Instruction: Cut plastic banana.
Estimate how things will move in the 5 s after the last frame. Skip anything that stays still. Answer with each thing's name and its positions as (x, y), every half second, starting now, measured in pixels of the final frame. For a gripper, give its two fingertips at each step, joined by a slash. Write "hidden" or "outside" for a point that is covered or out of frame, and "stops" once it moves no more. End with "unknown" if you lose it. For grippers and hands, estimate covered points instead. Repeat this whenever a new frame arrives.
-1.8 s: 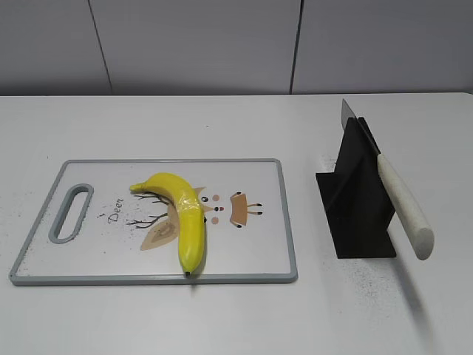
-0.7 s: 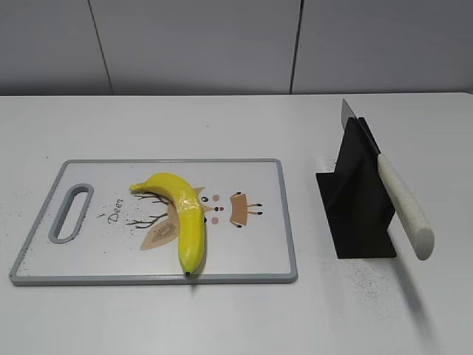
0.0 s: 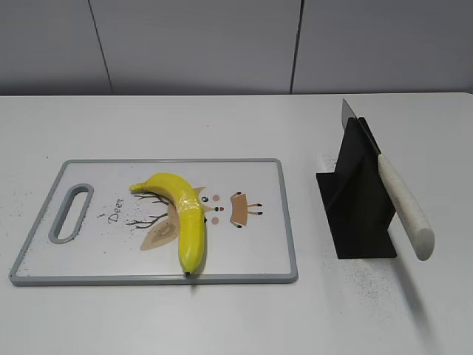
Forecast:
white-handled kitchen knife: (381, 167) (381, 167) (381, 167) (381, 167) (381, 167) (382, 167) (390, 153) (396, 135) (381, 84) (323, 104) (272, 114)
robot's right gripper: outside outside outside (417, 208)/outside (383, 224)/(436, 217) (396, 236)/(412, 235) (395, 230)/(411, 230) (408, 199)/(426, 199) (414, 150)/(429, 146) (395, 134)/(400, 123) (353, 148)/(352, 137)

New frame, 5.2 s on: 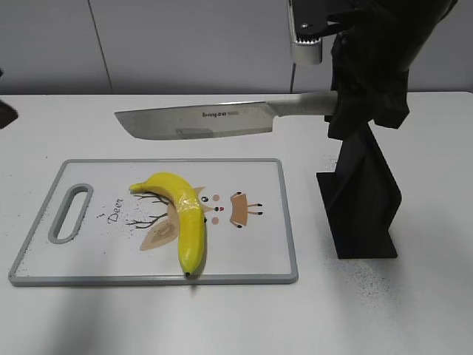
white-handled kitchen knife: (250, 117) (226, 127) (221, 131) (216, 134) (219, 166) (220, 184) (220, 168) (217, 141) (220, 123) (256, 98) (312, 65)
robot's left gripper: outside/(6, 125) (108, 91)/(102, 132) (133, 131)/(127, 160) (129, 148)/(129, 148) (142, 177)/(142, 177) (147, 203)/(147, 204) (137, 180)/(137, 180) (122, 141)/(122, 148) (114, 102)/(125, 143) (11, 79)/(60, 100) outside
robot's right gripper: (338, 134)/(337, 124) (315, 139)/(312, 129) (297, 141)/(294, 132) (295, 145)/(292, 135) (286, 160)/(284, 151) (289, 205)/(287, 197) (285, 174)/(283, 166) (286, 137)/(284, 128) (287, 137)/(285, 128) (295, 104)/(304, 99) (332, 87)/(345, 86)

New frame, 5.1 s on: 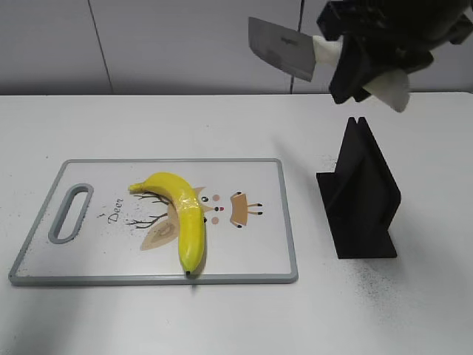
white-handled kitchen knife: (321, 59) (381, 110) (426, 110) (416, 126) (406, 141) (388, 159) (381, 167) stops
robot's right gripper: (341, 96)/(356, 95) (400, 155)/(417, 156) (445, 163)/(463, 165) (431, 167)/(449, 168) (418, 182)/(435, 182) (398, 206)/(414, 206) (376, 211)/(437, 211) (410, 161)/outside outside outside outside

